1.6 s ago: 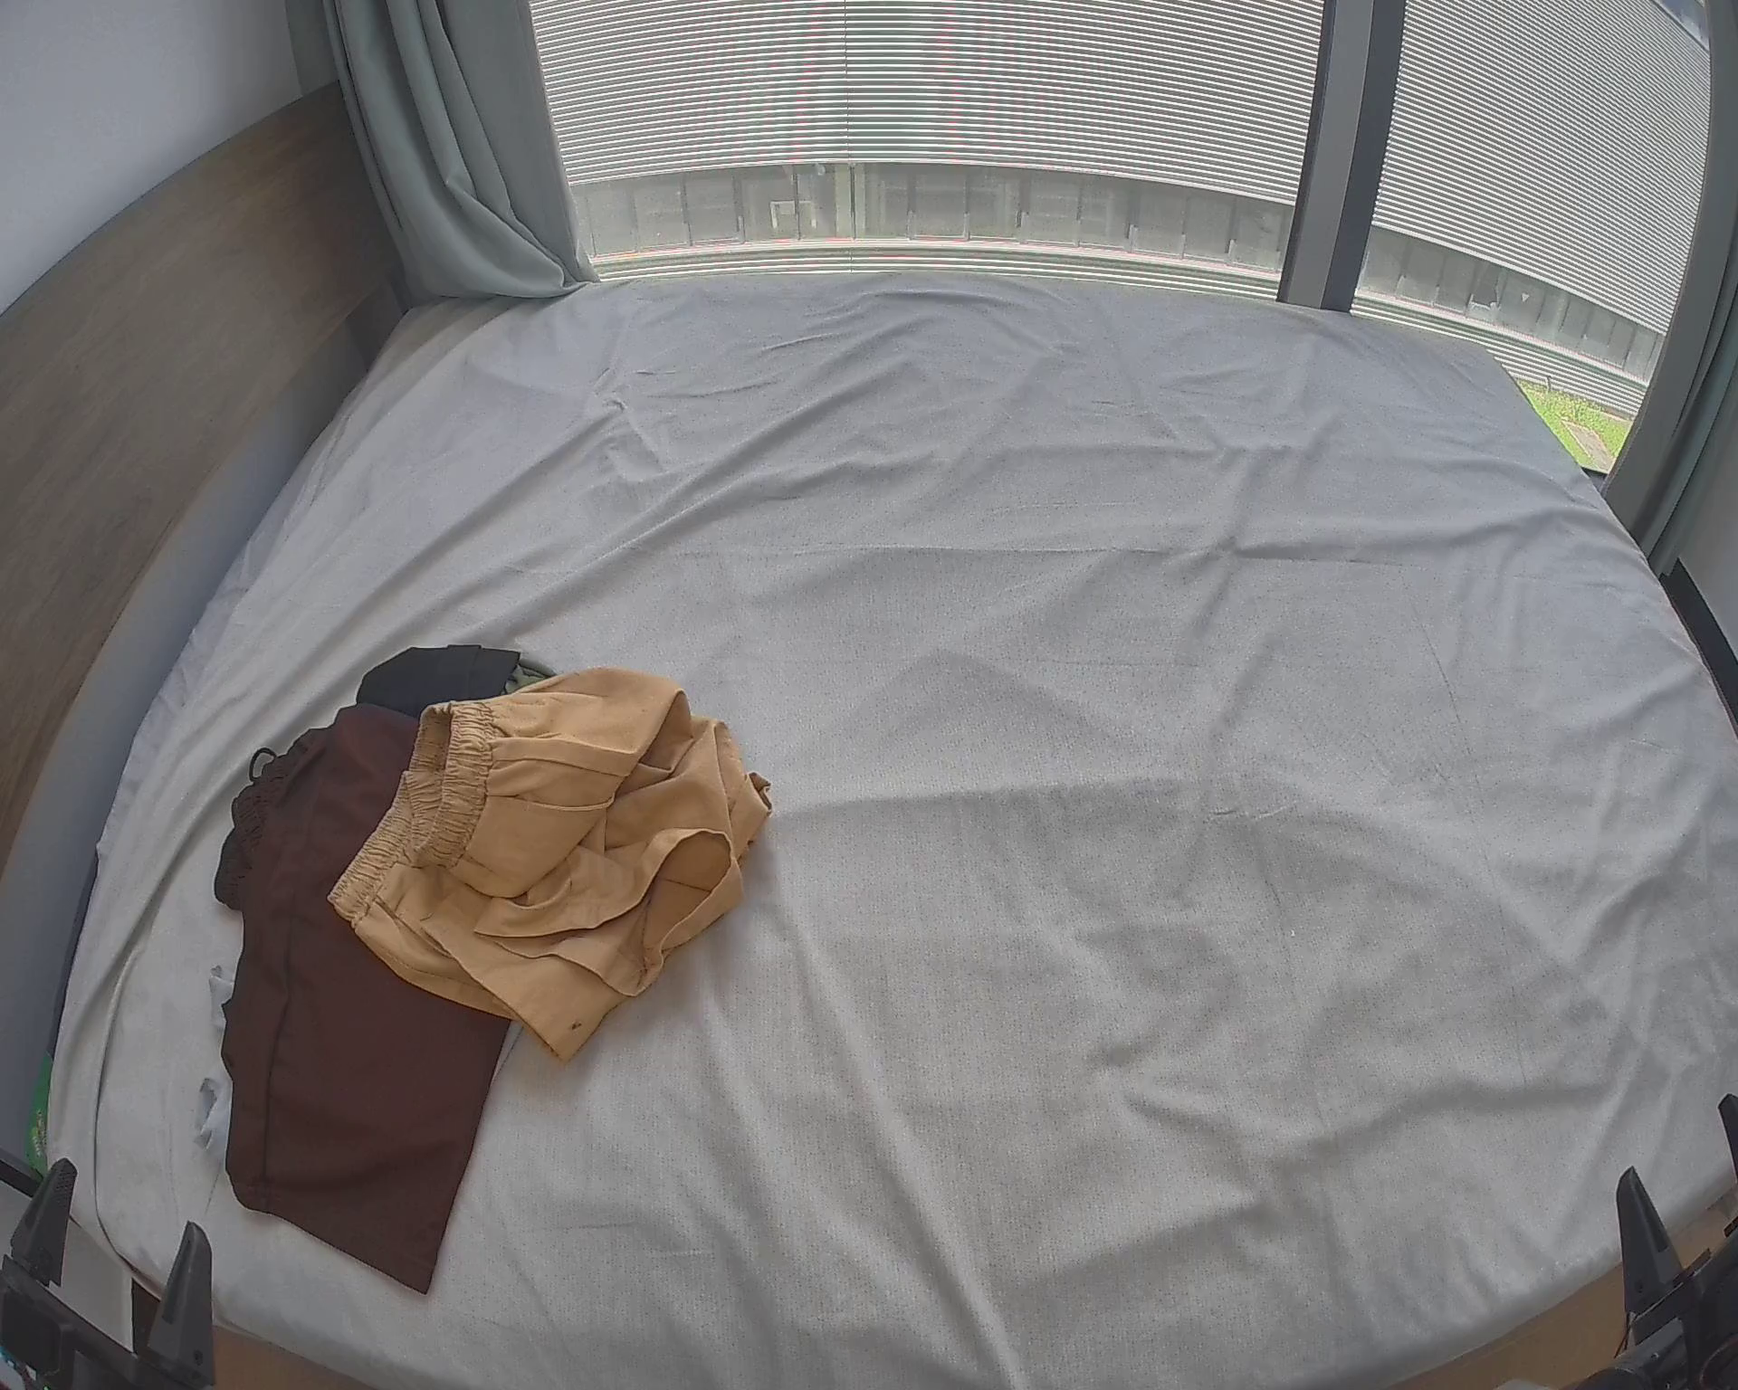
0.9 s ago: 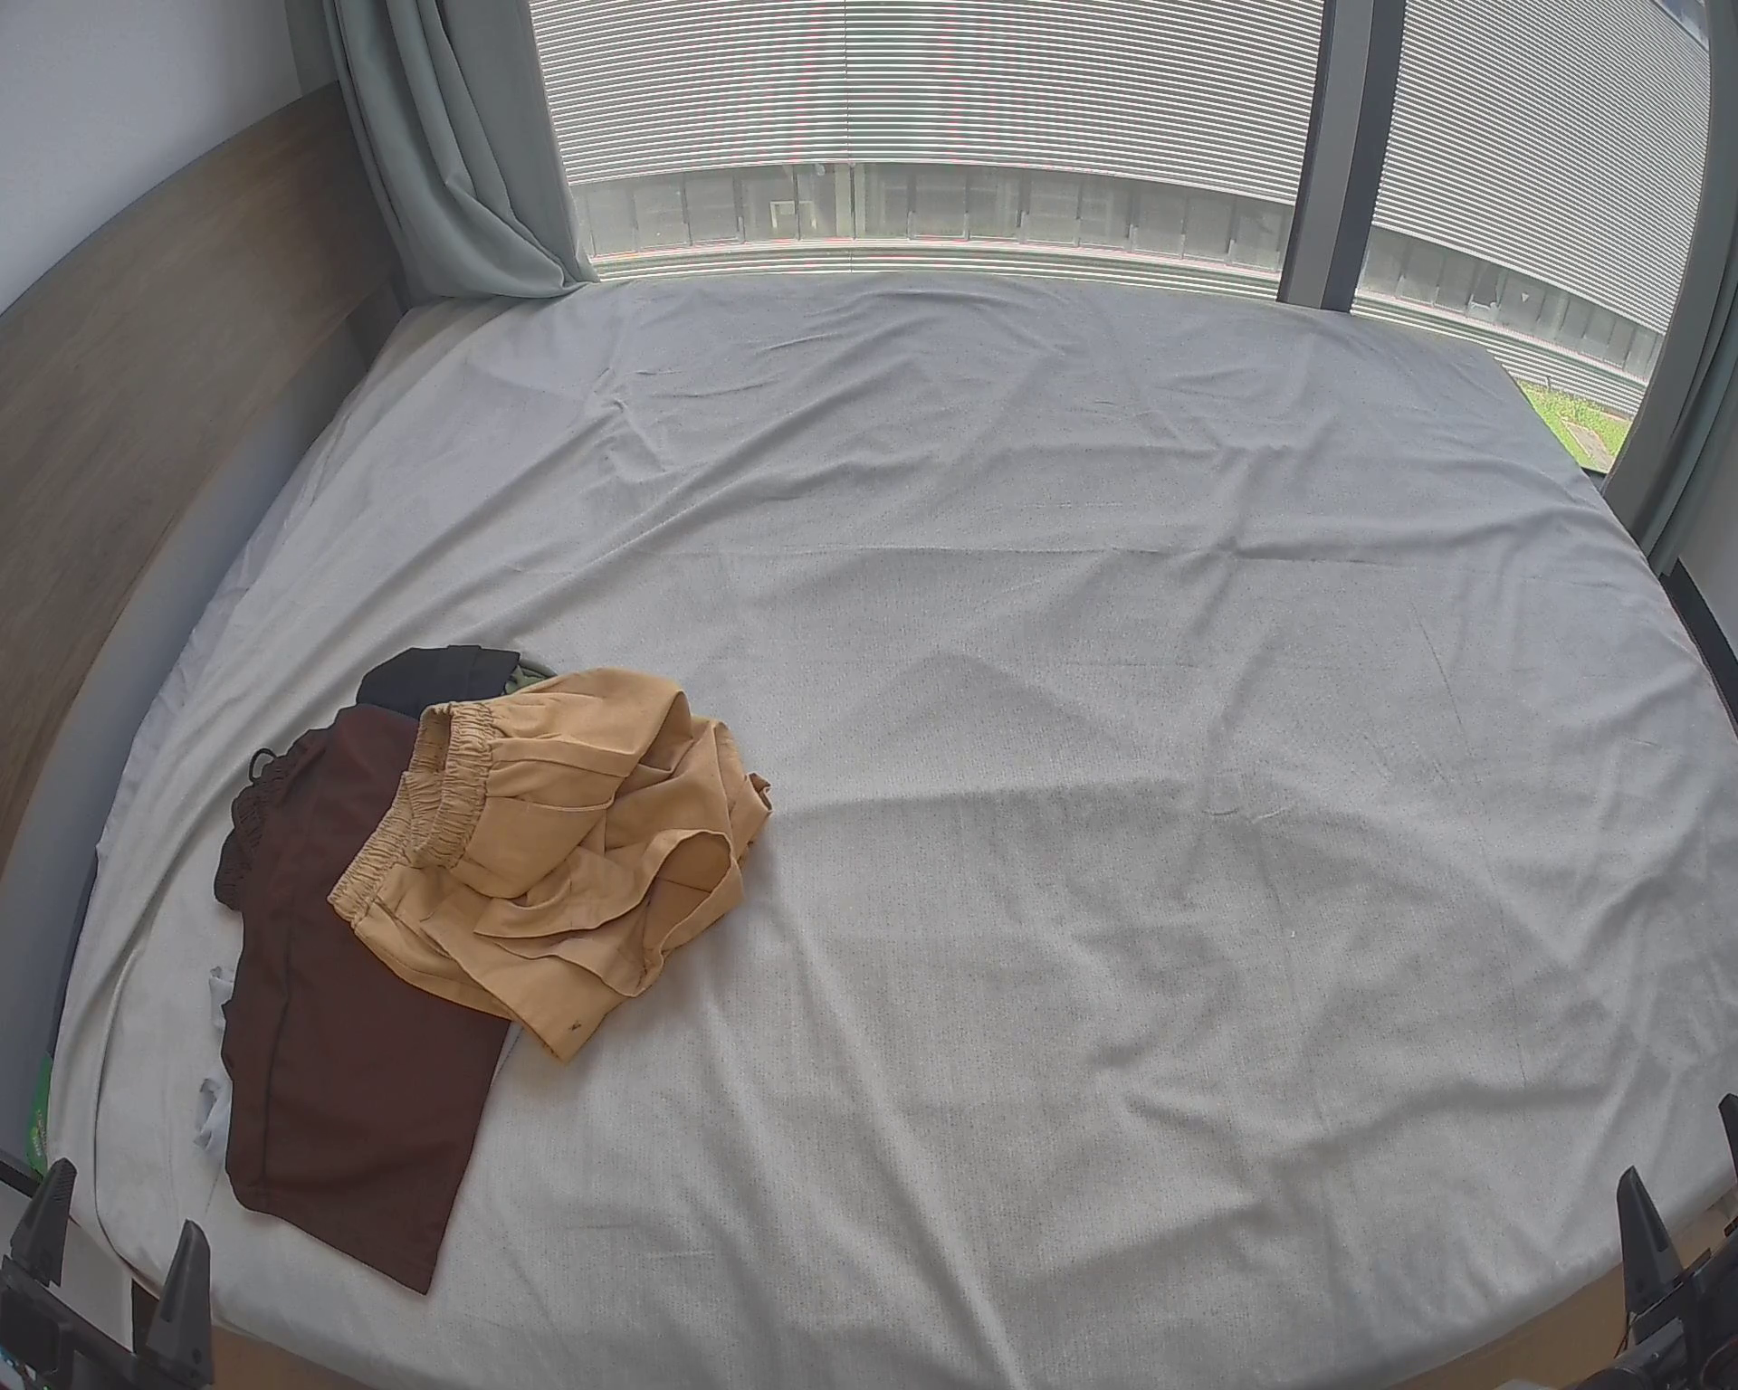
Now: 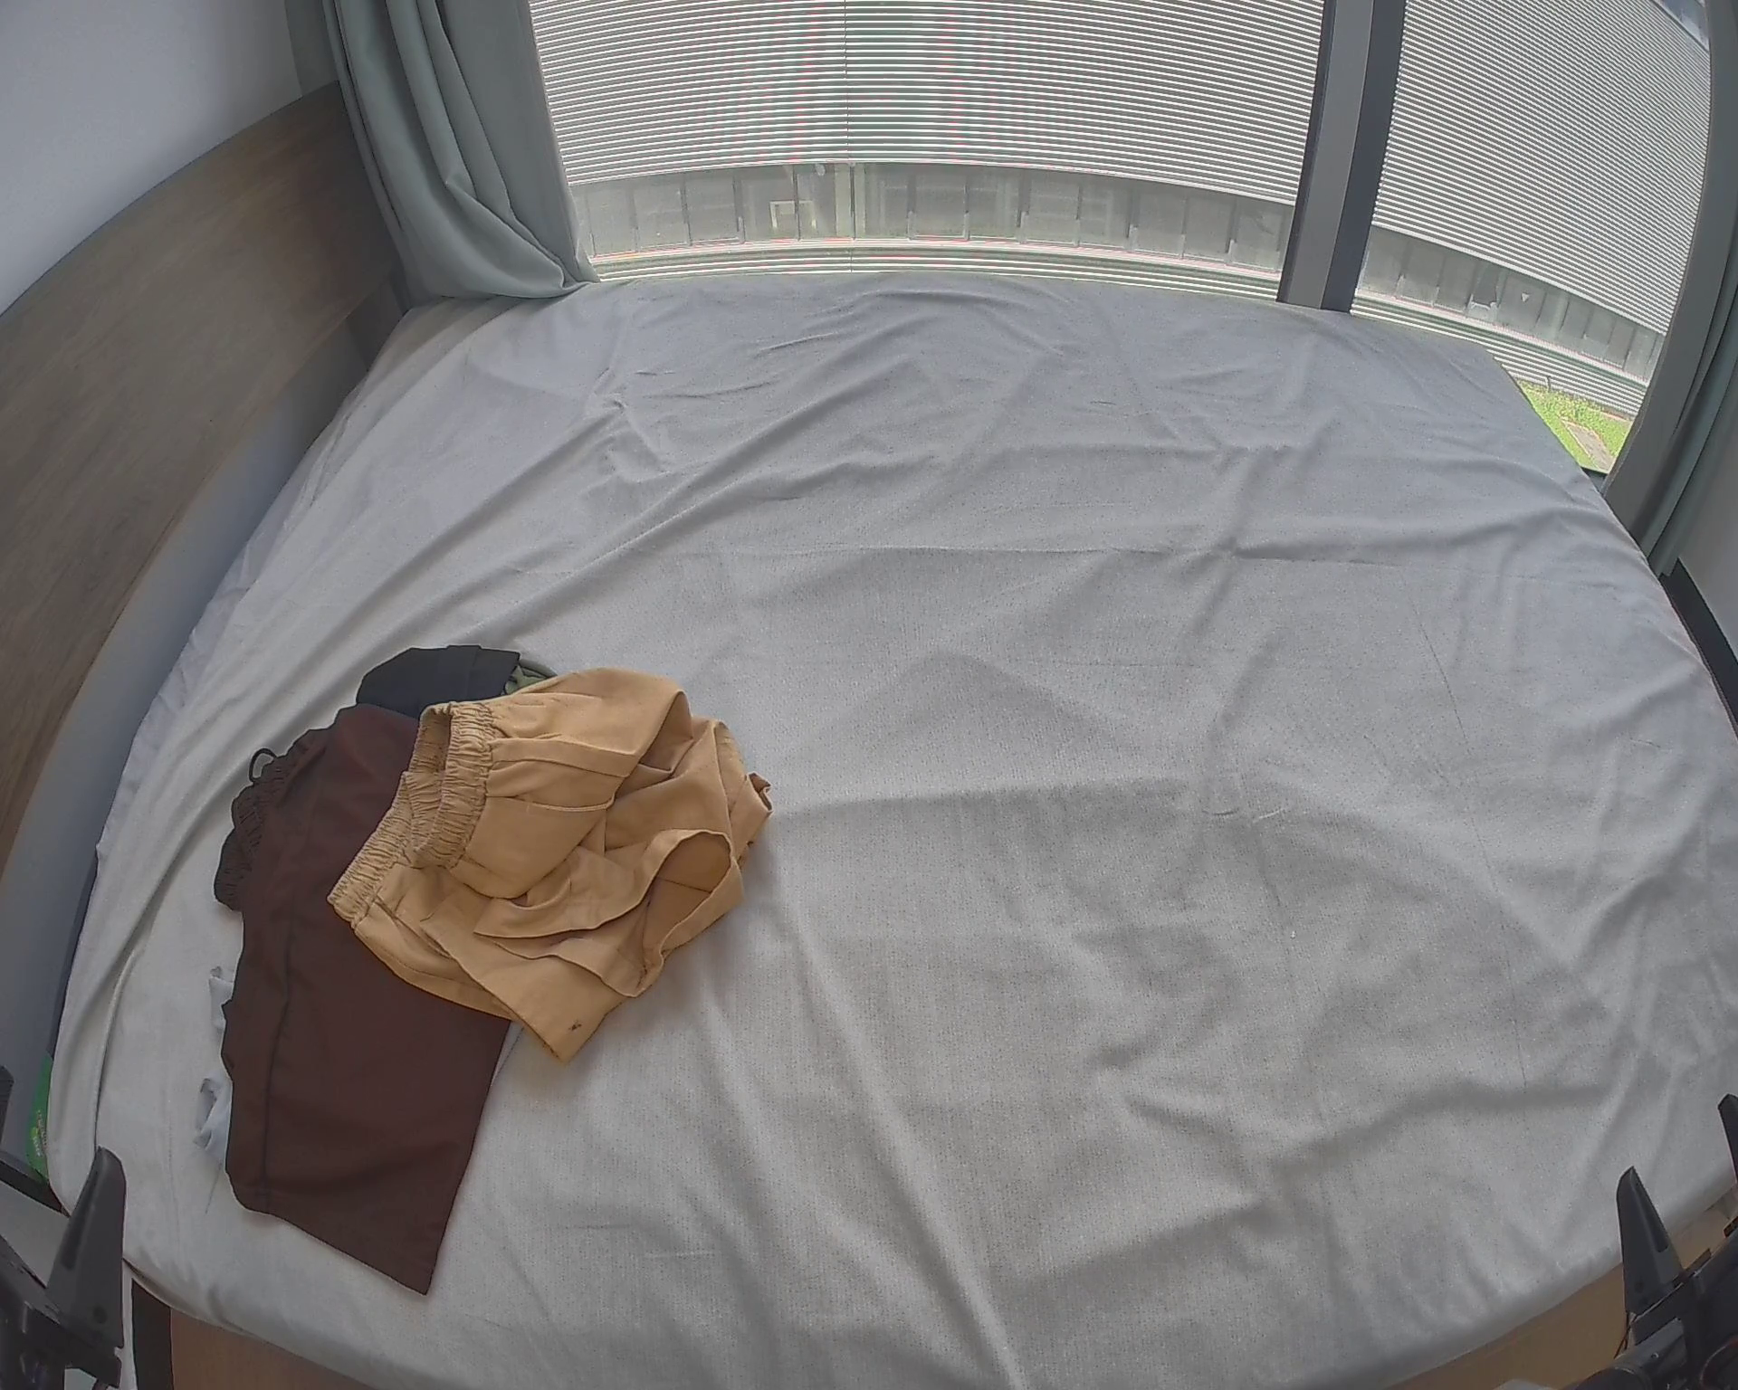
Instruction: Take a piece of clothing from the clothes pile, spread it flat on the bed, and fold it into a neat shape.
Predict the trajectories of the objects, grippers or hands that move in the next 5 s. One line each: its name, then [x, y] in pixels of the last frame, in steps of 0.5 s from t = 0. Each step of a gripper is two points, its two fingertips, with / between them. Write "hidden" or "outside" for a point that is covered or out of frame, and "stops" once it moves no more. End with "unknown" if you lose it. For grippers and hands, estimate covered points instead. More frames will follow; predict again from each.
robot's left gripper: [8, 1071]/[108, 1152] [32, 1009]/[128, 1080] [68, 898]/[155, 925] [122, 819]/[213, 817] [185, 753]/[281, 738] [228, 719]/[325, 705] [265, 710]/[361, 714] [325, 717]/[408, 727] [377, 744]/[445, 750] [411, 764]/[480, 769] [468, 770]/[540, 779]

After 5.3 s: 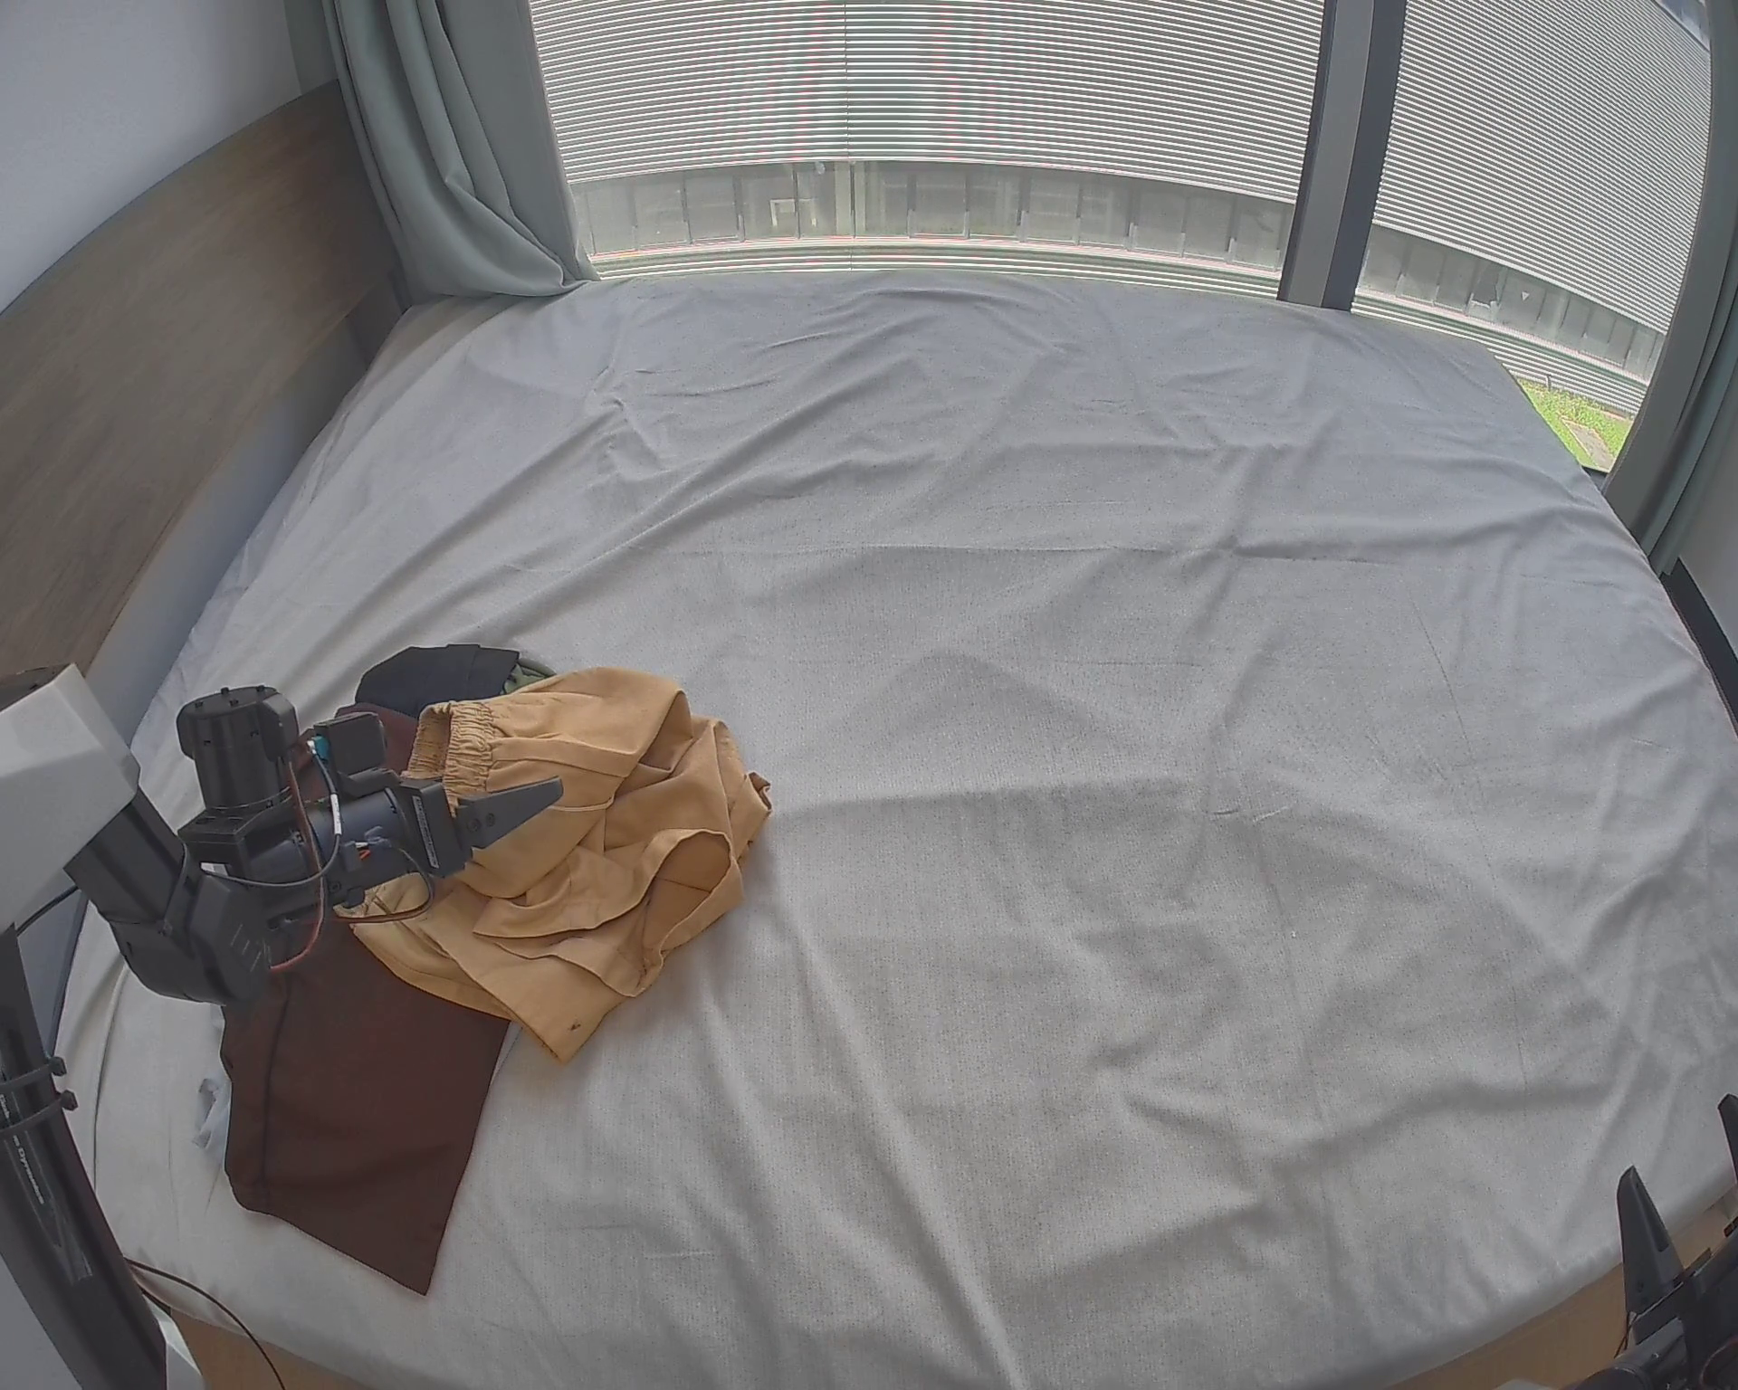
tan drawstring shorts: [562, 844] [562, 844] [565, 847] [569, 851] [574, 855] [580, 859] [583, 861] [588, 861] [639, 858] [717, 875] [798, 896]
robot's left gripper: [486, 781]/[559, 791] [522, 790]/[531, 791] [511, 797]/[515, 797] [469, 763]/[473, 762] [445, 778]/[448, 777] [440, 782]/[443, 780] [435, 766]/[438, 764] [476, 709]/[480, 705] [557, 631]/[561, 624] [683, 575]/[687, 566] [872, 610]/[879, 603]

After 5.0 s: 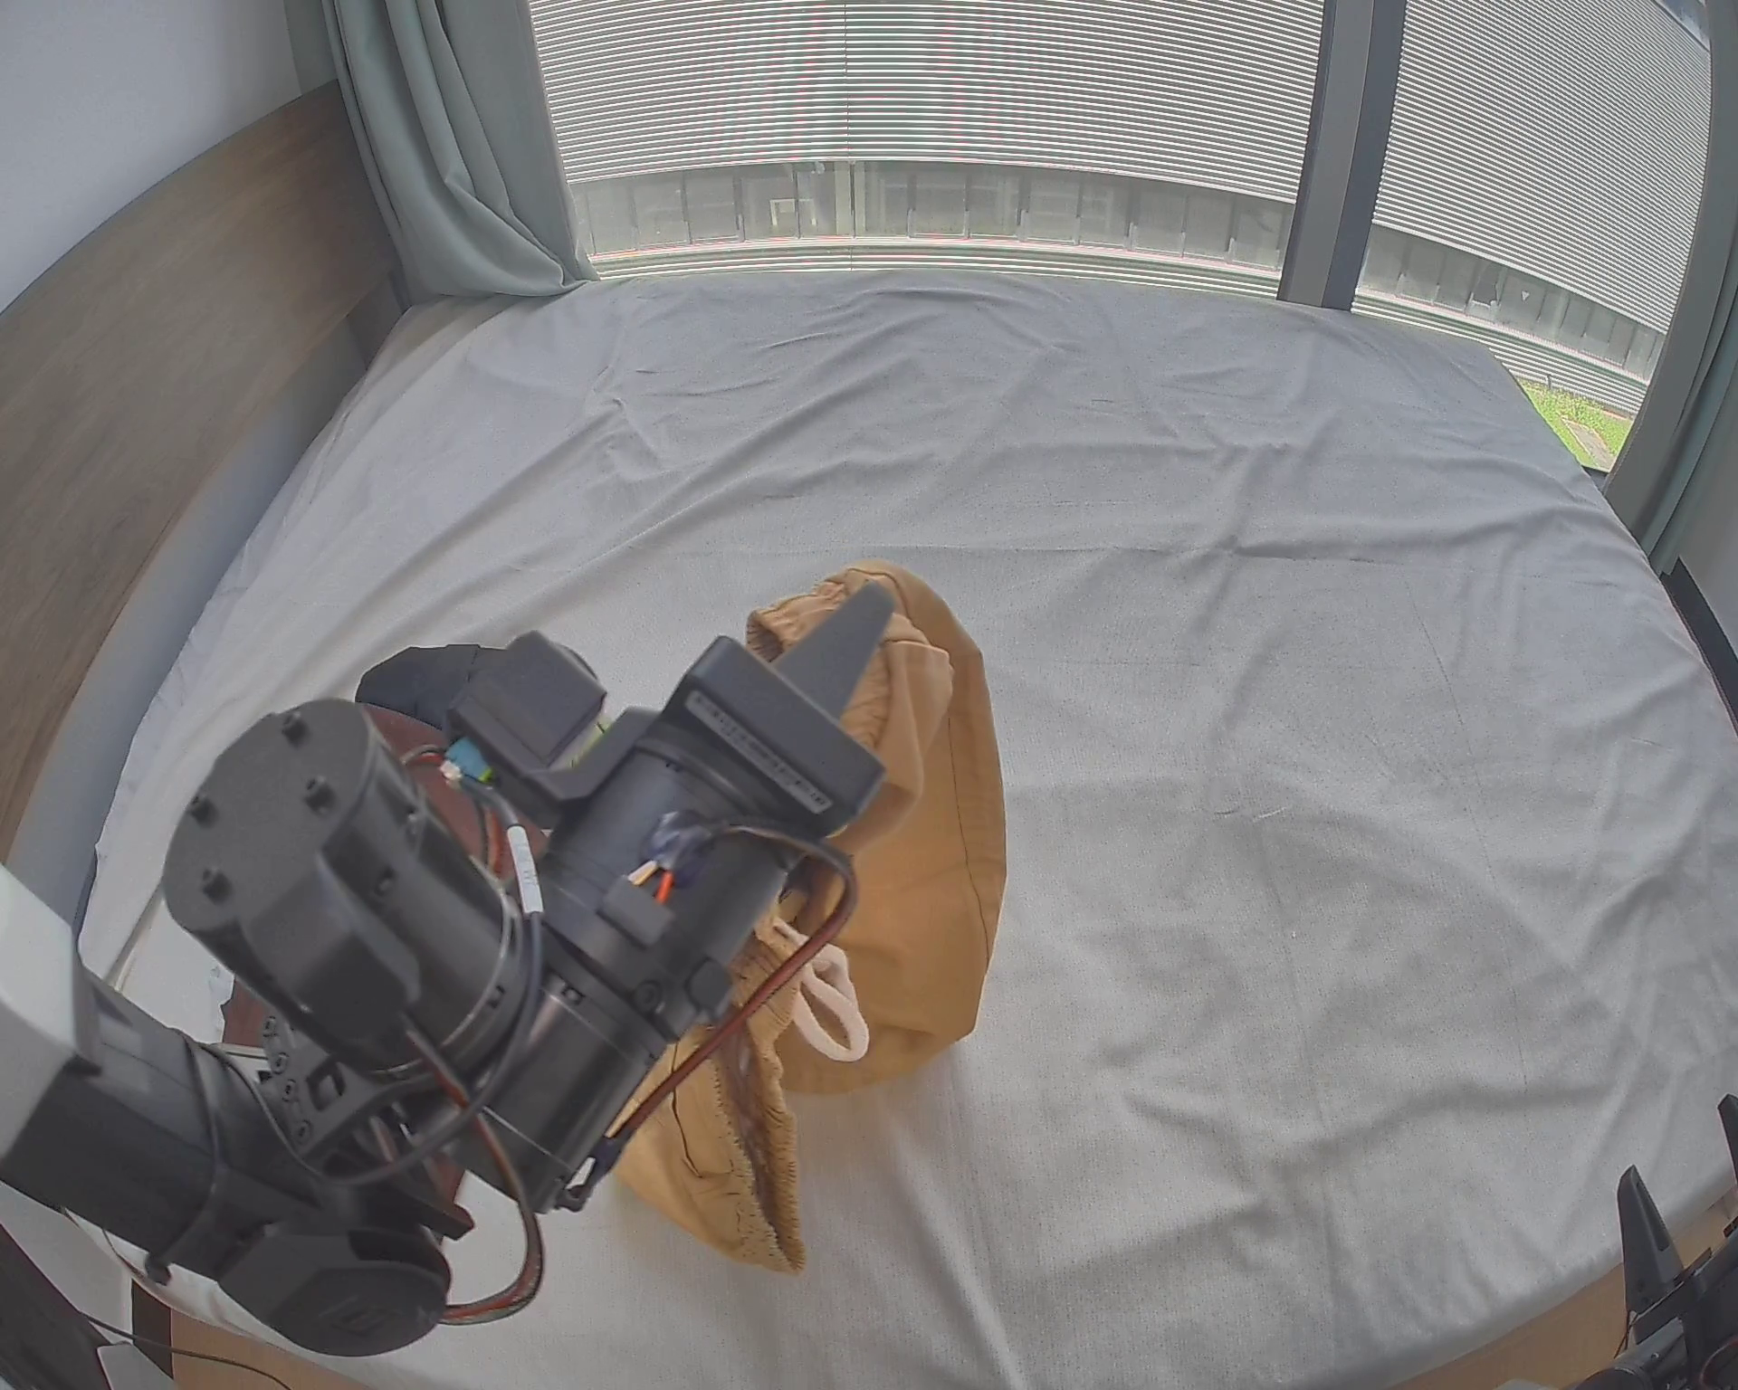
tan drawstring shorts: [798, 896] [929, 945] [1070, 950] [1112, 909] [1154, 869] [1040, 933] [971, 955] [942, 953] [931, 961] stops
robot's left gripper: [872, 610]/[879, 603] [1135, 659]/[1144, 653] [1352, 629]/[1361, 622] [1577, 304]/[1586, 291] [1299, 443]/[1307, 432] [1050, 694]/[1056, 687] [904, 727]/[910, 721] [755, 740]/[761, 735] [671, 801]/[677, 798] [640, 799]/[645, 797] [629, 794]/[635, 792]

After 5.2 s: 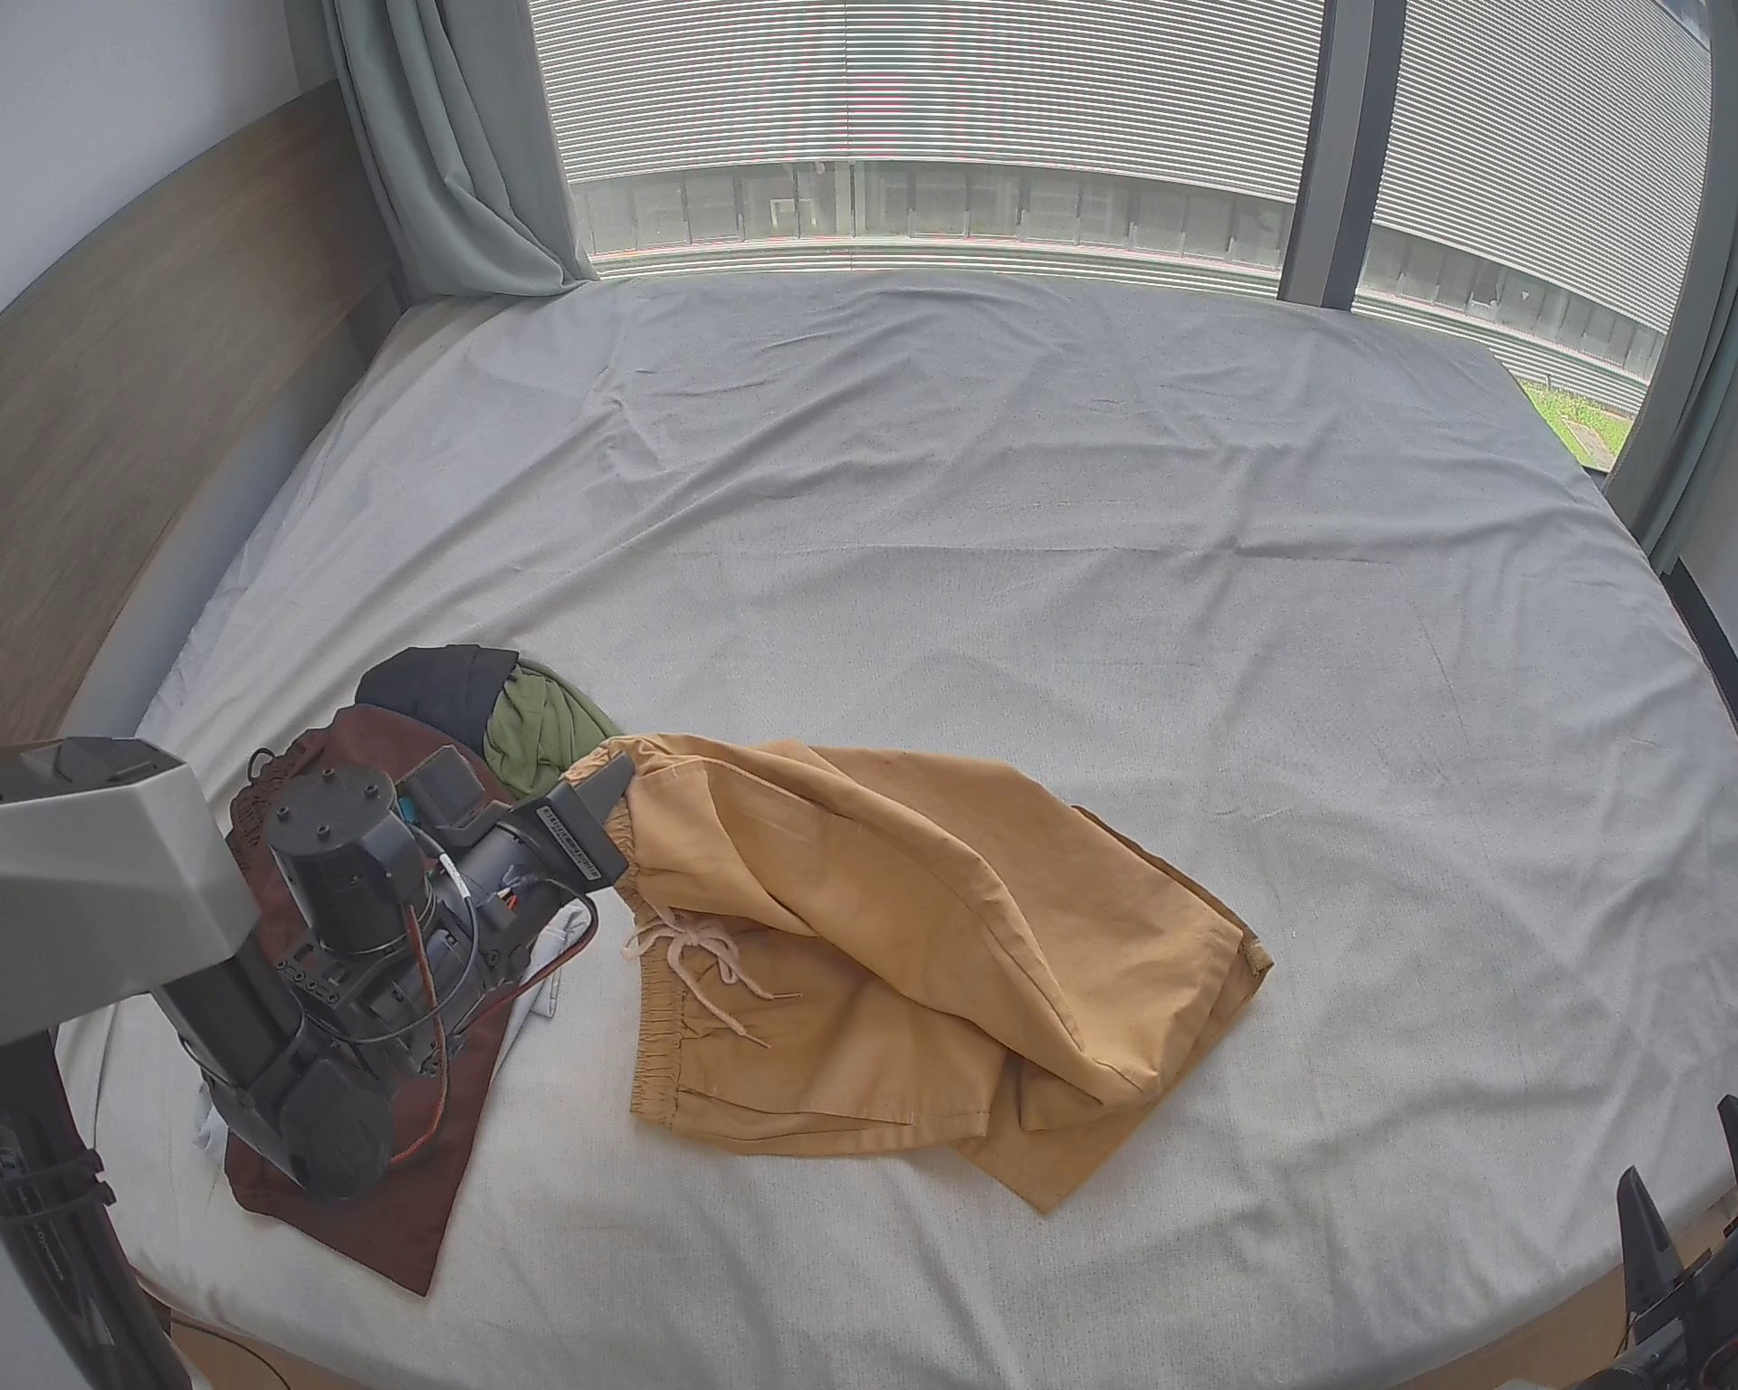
robot's left gripper: [621, 769]/[627, 766] [614, 783]/[620, 780] [623, 776]/[629, 774] [624, 769]/[630, 767] [624, 778]/[629, 775] [595, 768]/[601, 766] [581, 759]/[587, 757] stops
robot's right gripper: [1630, 1170]/[1724, 1100] [1717, 1066]/outside [1595, 1038]/[1656, 972] [1464, 1006]/[1528, 941] [1334, 924]/[1400, 889] [1239, 961]/[1312, 946] [1150, 1014]/[1227, 1006] [1118, 1077]/[1199, 1069] [1078, 1045]/[1151, 1055] [1063, 1066]/[1137, 1074] [1035, 1092]/[1107, 1093]

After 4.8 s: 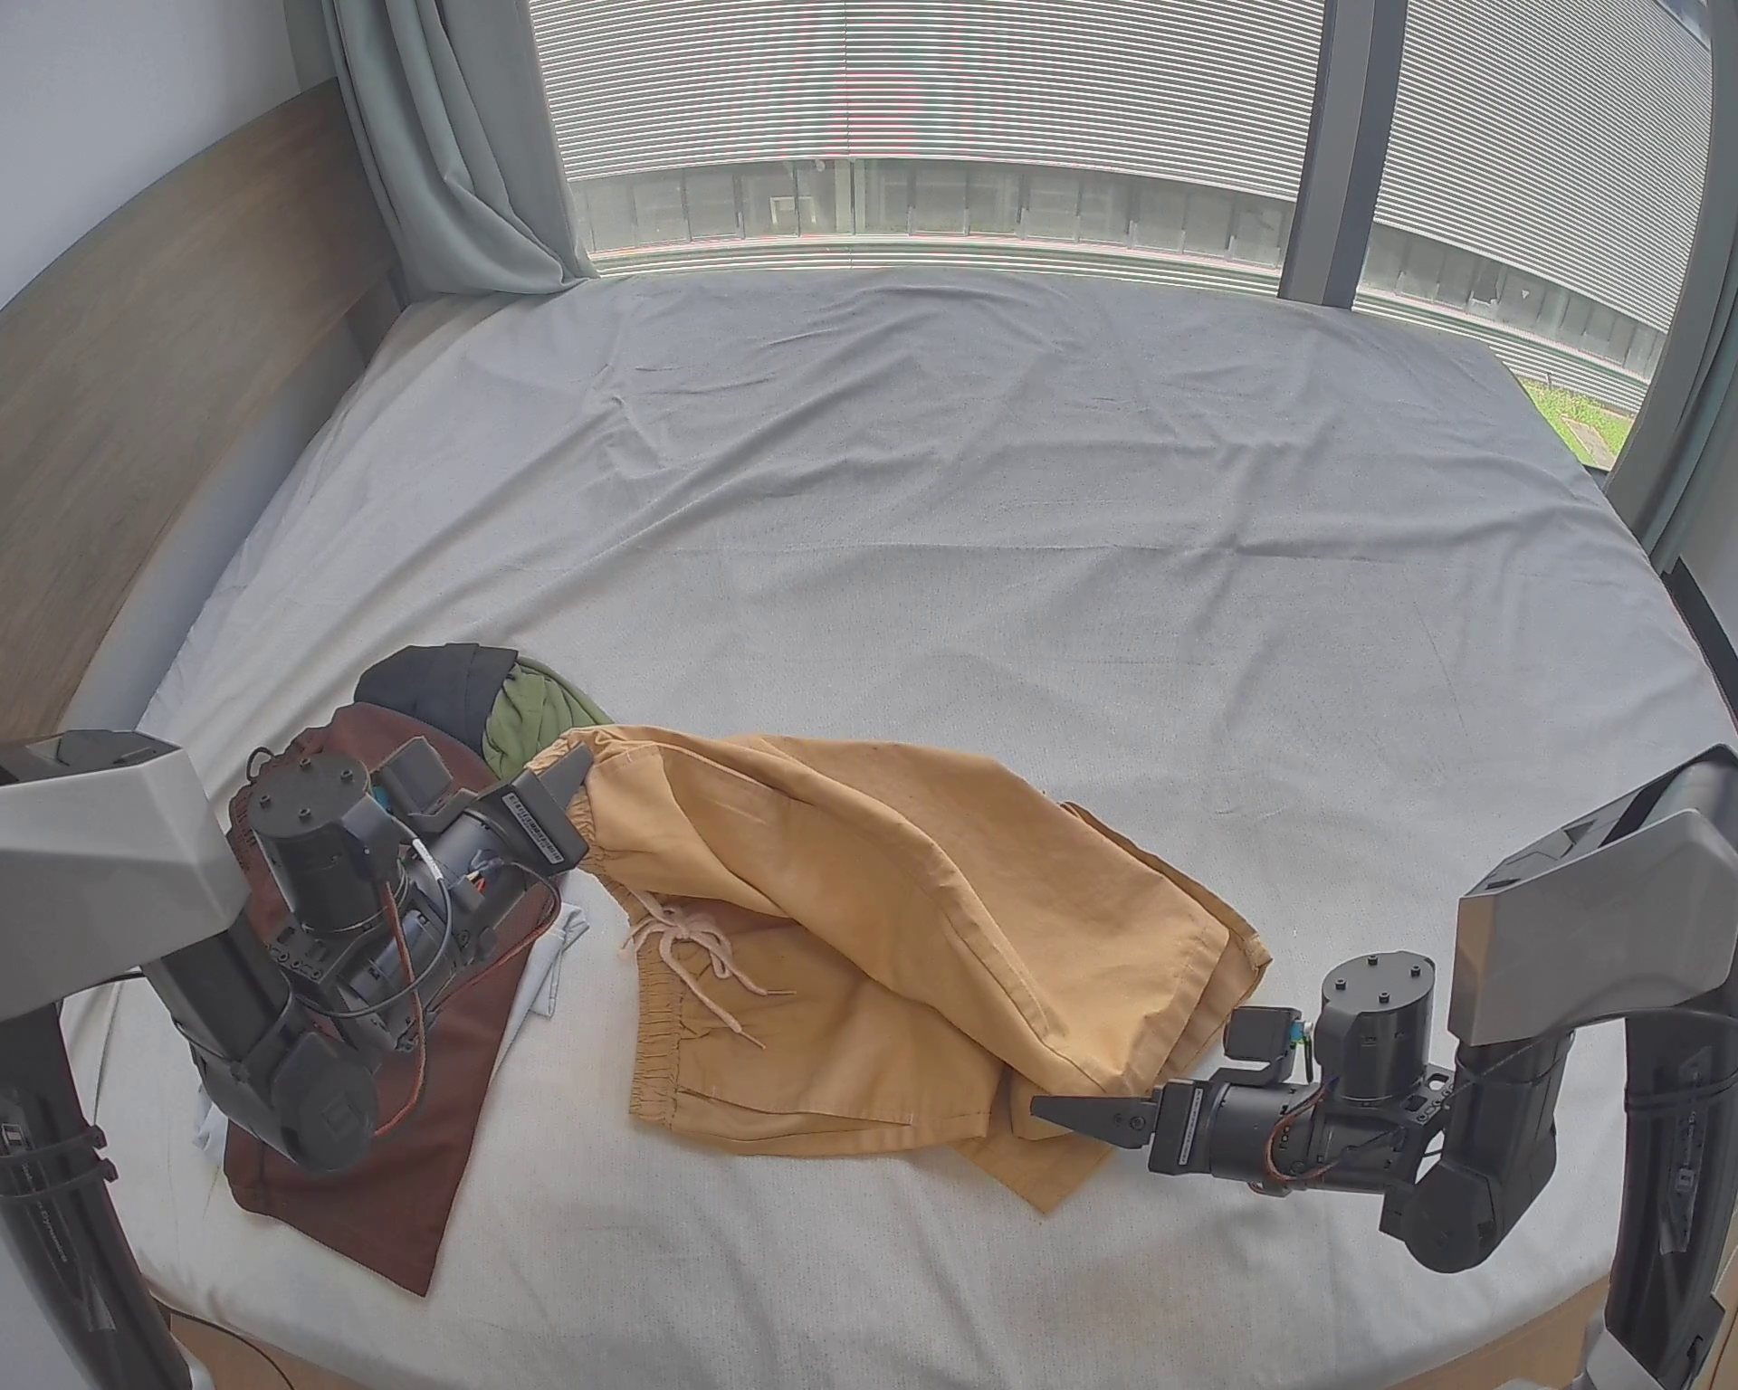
robot's right gripper: [1035, 1097]/[1110, 1101] [1041, 1082]/[1107, 1077] [1064, 1074]/[1075, 1073] [1146, 997]/[1149, 997] [1289, 878]/[1290, 879] [1204, 972]/[1206, 972] [1177, 997]/[1182, 997] [1113, 960]/[1156, 960] [1089, 905]/[1137, 910] [1103, 859]/[1147, 871] [1118, 839]/[1121, 839]

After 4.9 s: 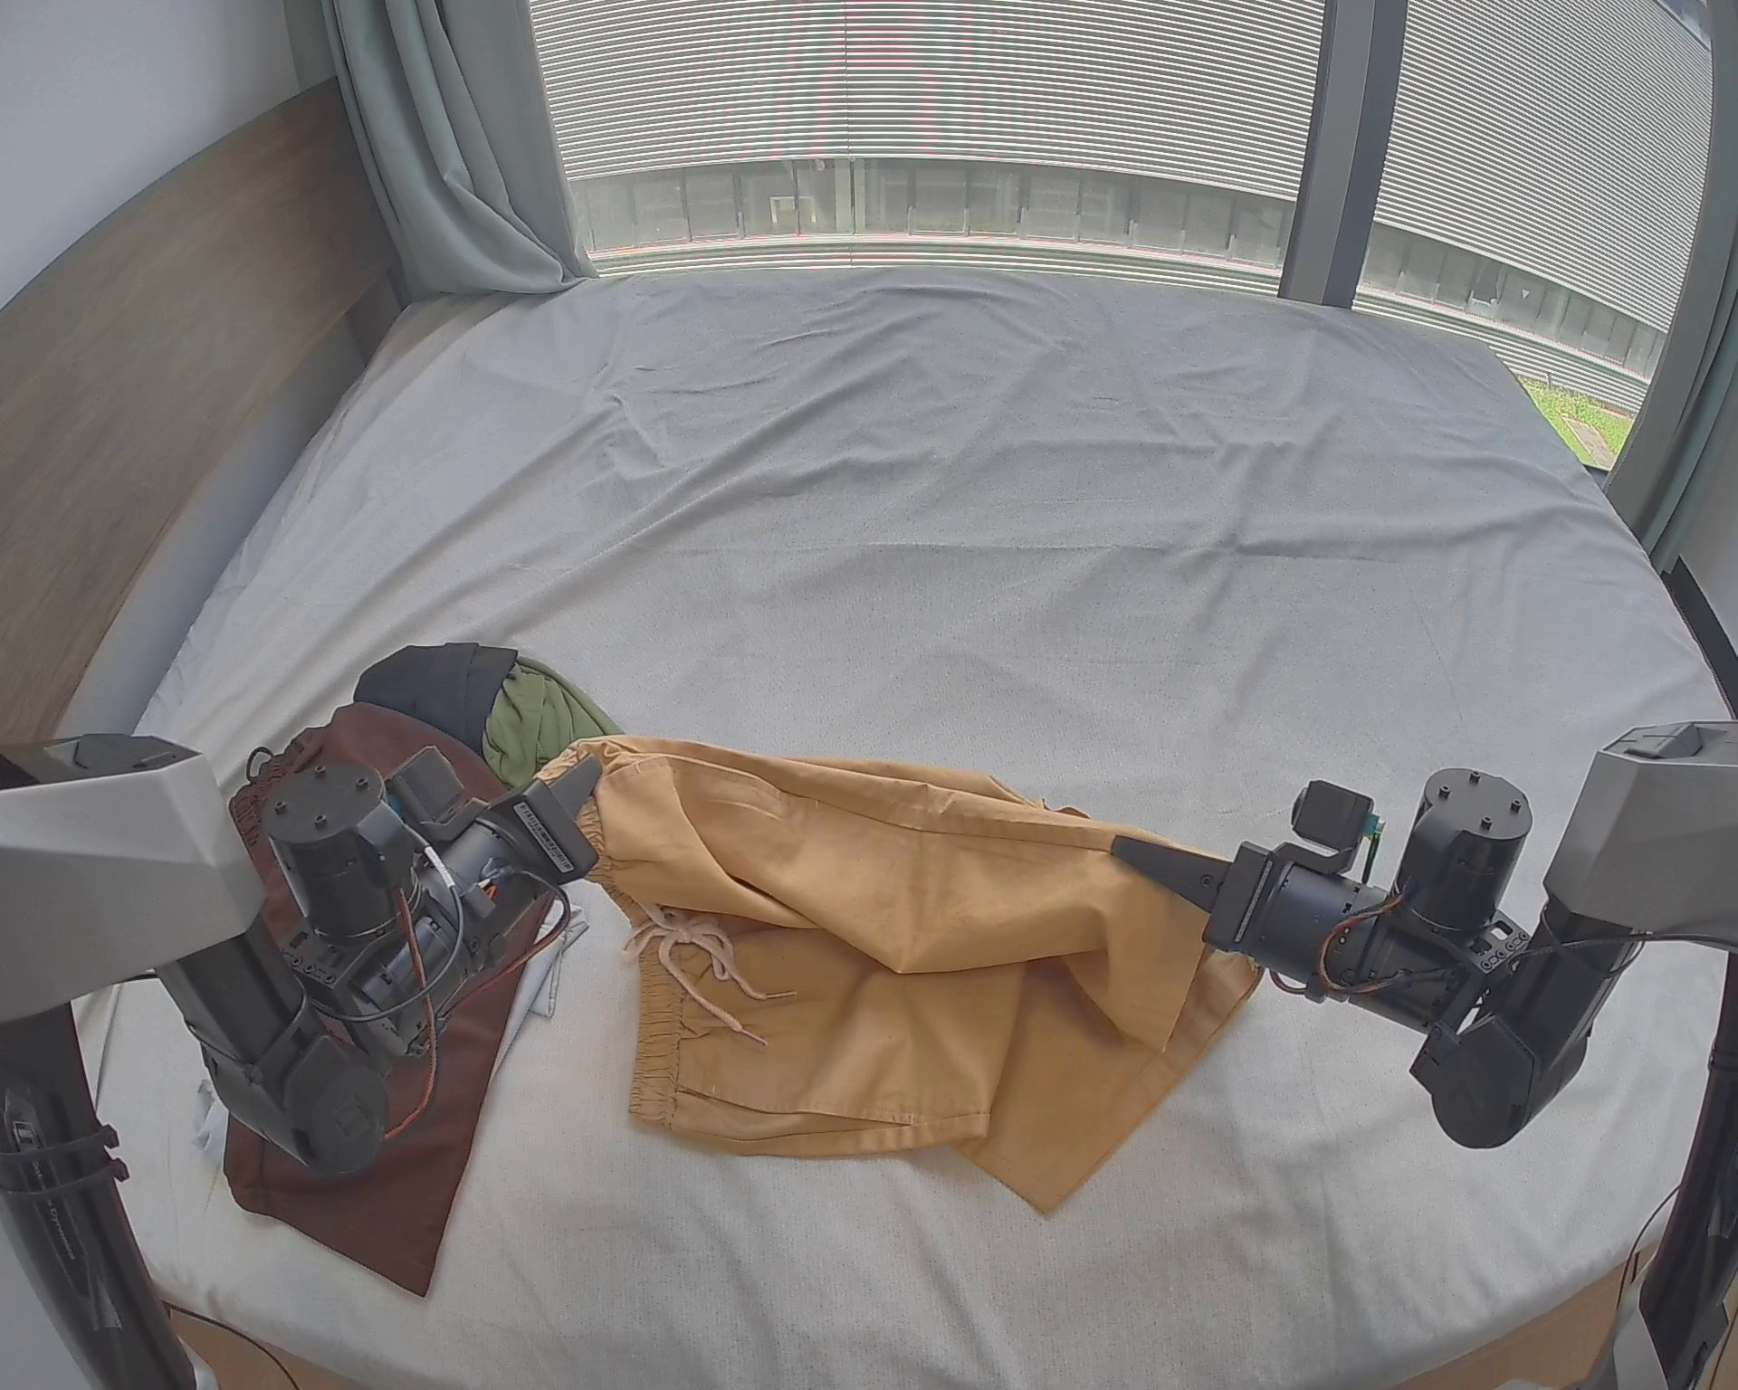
tan drawstring shorts: [918, 956] [909, 947] [899, 937] [896, 926] [885, 912] [884, 890] [883, 870] [885, 863] stops
robot's left gripper: [591, 771]/[597, 769] [610, 725]/[615, 722] [581, 686]/[587, 684] [585, 664]/[590, 663] [544, 653]/[549, 653] [517, 633]/[522, 633] [503, 632]/[508, 632] [493, 640]/[498, 640] [476, 643]/[480, 642] [465, 644]/[469, 644] [461, 643]/[465, 642]
robot's right gripper: [1118, 839]/[1121, 840] [1136, 808]/[1139, 809] [1136, 823]/[1138, 823] [1148, 800]/[1151, 800] [1186, 771]/[1187, 770] [1222, 721]/[1224, 720] [1245, 697]/[1247, 696] [1264, 683]/[1265, 682] [1282, 668]/[1284, 668] [1301, 655]/[1303, 655] [1307, 653]/[1309, 653]

